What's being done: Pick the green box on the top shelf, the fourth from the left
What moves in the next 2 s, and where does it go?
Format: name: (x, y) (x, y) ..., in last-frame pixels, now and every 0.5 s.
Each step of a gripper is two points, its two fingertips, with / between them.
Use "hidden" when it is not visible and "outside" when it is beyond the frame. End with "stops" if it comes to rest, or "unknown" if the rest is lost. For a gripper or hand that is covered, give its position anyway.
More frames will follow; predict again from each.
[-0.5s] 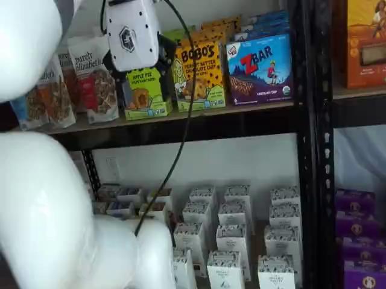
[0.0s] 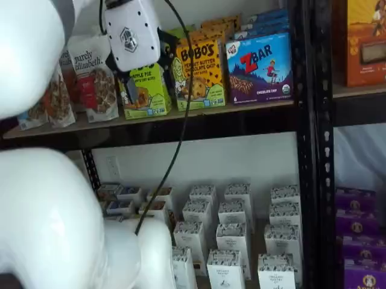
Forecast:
white gripper with black fingers: (133, 102)/(171, 95) (132, 103)/(170, 96) (127, 105)/(162, 97) (123, 101)/(155, 93) (118, 96)/(148, 89)

